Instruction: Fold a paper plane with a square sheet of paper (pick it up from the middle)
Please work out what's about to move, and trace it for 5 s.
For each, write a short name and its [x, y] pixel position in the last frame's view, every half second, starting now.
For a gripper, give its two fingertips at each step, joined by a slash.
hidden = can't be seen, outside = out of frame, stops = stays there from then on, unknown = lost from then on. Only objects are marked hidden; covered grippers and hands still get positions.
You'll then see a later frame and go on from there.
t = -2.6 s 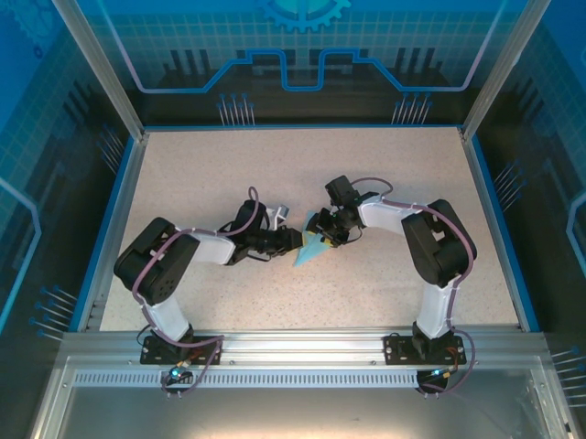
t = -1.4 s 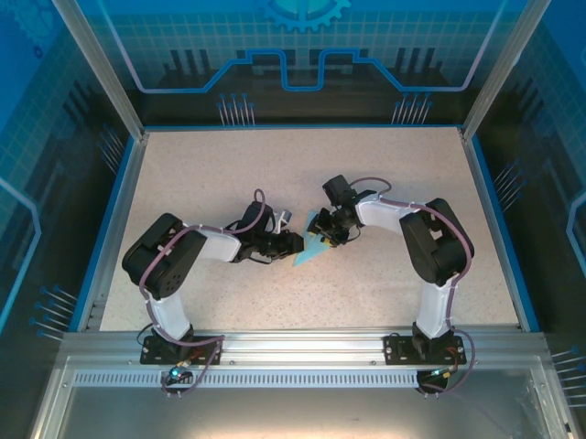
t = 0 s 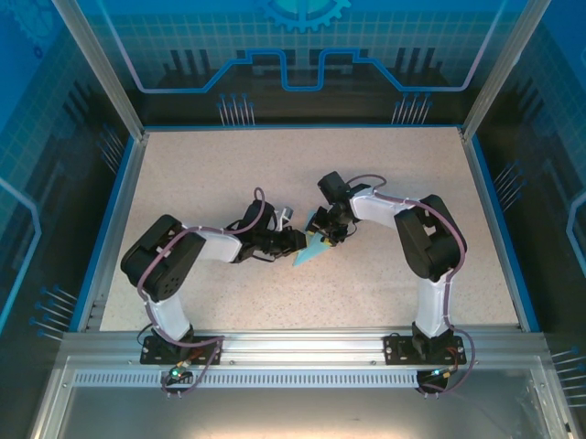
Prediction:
robot's right gripper: [313, 237]/[325, 245] [313, 238]/[325, 245] [313, 238]/[325, 245] [312, 236]/[324, 244] [312, 219]/[323, 223] [309, 231]/[310, 231] [309, 237]/[309, 237] [310, 238]/[310, 238] [311, 239]/[311, 239] [316, 229]/[317, 229] [318, 229]/[319, 230]

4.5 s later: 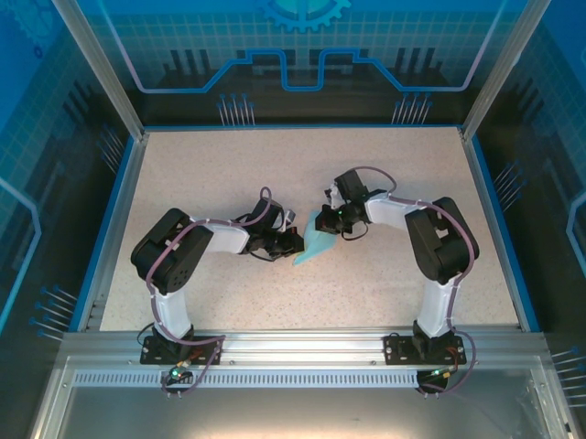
robot's right gripper: [316, 229]/[317, 229] [318, 230]/[319, 230] [313, 224]/[314, 224] [310, 237]/[311, 238] [311, 234]/[311, 234] [322, 215]/[323, 215] [328, 202]/[328, 202] [307, 235]/[308, 235] stops

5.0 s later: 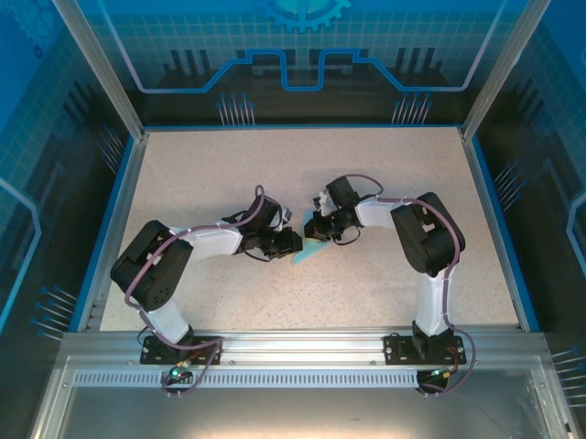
robot's left gripper: [298, 251]/[302, 249] [298, 256]/[301, 254] [297, 257]/[301, 255] [296, 257]/[300, 256] [294, 260]/[299, 259] [292, 263]/[297, 262] [292, 259]/[295, 258] [296, 257]/[297, 257] [293, 261]/[294, 261] stops
robot's right gripper: [305, 238]/[305, 238] [304, 238]/[305, 238] [304, 238]/[305, 238] [304, 238]/[304, 238] [304, 238]/[304, 238] [304, 238]/[304, 238] [303, 238]/[304, 238] [303, 237]/[304, 238] [303, 237]/[304, 238] [301, 248]/[301, 248] [298, 252]/[298, 252]

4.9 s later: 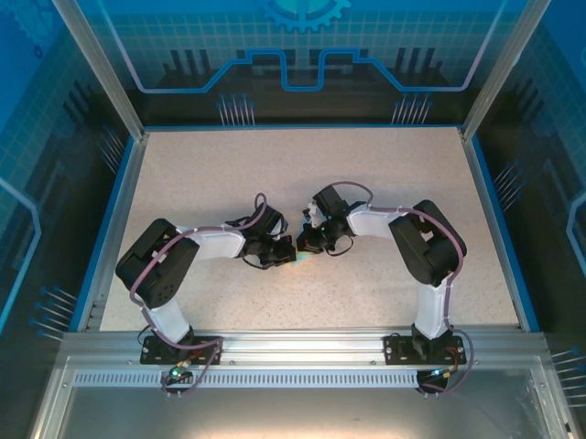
light blue folded paper: [312, 234] [312, 234] [312, 234] [312, 235] [311, 236] [311, 236] [310, 236] [309, 236] [307, 223] [306, 203] [306, 199]
robot's left gripper: [293, 261]/[294, 261] [293, 261]/[294, 261] [293, 262]/[294, 262] [293, 262]/[293, 262] [288, 245]/[298, 241] [289, 247]/[298, 243] [291, 248]/[295, 247] [290, 248]/[293, 246] [279, 234]/[291, 225] [286, 226]/[295, 215] [294, 225]/[299, 216]
robot's right gripper: [298, 251]/[298, 252] [300, 250]/[301, 250] [314, 231]/[314, 231] [333, 208]/[333, 208] [329, 208]/[339, 211] [308, 235]/[318, 238] [307, 233]/[316, 237] [303, 236]/[307, 238] [303, 217]/[303, 217] [303, 203]/[303, 203] [301, 201]/[301, 201]

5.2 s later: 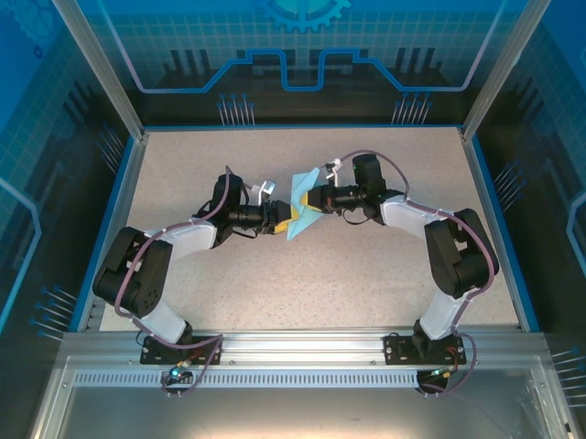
light blue folded paper: [306, 199] [301, 201] [280, 190] [276, 204] [272, 218] [269, 226] [269, 226] [269, 226] [277, 223] [279, 223] [282, 222]
robot's left gripper: [295, 222]/[298, 217] [294, 220]/[295, 219] [275, 207]/[275, 207] [247, 221]/[248, 221] [262, 235]/[267, 237] [275, 231]/[294, 233] [228, 228]/[247, 218] [228, 229]/[246, 217] [244, 236]/[259, 223] [257, 240]/[270, 227] [259, 238]/[272, 226]
robot's right gripper: [301, 202]/[301, 202] [302, 205]/[305, 208] [335, 194]/[352, 201] [347, 203]/[367, 212] [350, 203]/[369, 213] [342, 212]/[363, 220] [263, 236]/[270, 234] [267, 246]/[274, 244] [279, 245]/[285, 245] [283, 241]/[288, 243] [282, 223]/[288, 224]

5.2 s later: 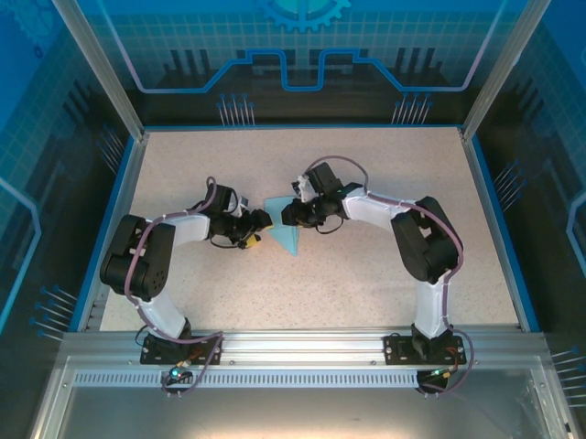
robot's left gripper: [260, 238]/[272, 227] [262, 239]/[274, 227] [266, 238]/[278, 227] [271, 236]/[282, 225] [274, 232]/[283, 222] [281, 224]/[282, 223] [281, 237]/[282, 237] [282, 235]/[282, 234] stops
robot's right gripper: [282, 223]/[288, 224] [287, 229]/[293, 230] [289, 231]/[295, 232] [292, 231]/[297, 233] [292, 231]/[298, 233] [292, 231]/[298, 232] [301, 226]/[314, 224] [293, 256]/[302, 246] [286, 253]/[291, 247] stops

